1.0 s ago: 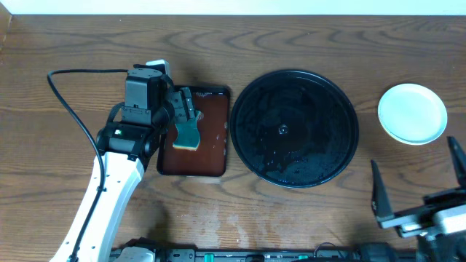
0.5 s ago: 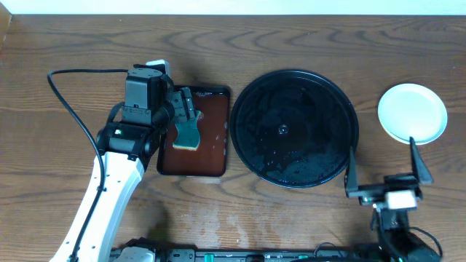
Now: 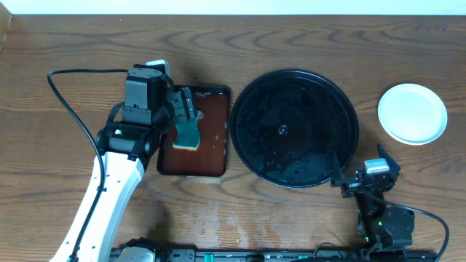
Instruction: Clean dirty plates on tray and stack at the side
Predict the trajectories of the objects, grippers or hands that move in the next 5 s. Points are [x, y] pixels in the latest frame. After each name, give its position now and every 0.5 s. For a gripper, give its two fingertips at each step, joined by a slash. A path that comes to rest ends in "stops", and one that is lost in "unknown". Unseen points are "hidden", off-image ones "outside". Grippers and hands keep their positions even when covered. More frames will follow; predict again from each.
robot's left gripper: [159, 98]/[190, 94] [159, 98]/[190, 94] [159, 98]/[190, 94] [159, 98]/[190, 94] [137, 137]/[168, 132] [123, 142]/[155, 140] [123, 139]/[155, 137] [130, 148]/[160, 144] [132, 149]/[164, 148] stops

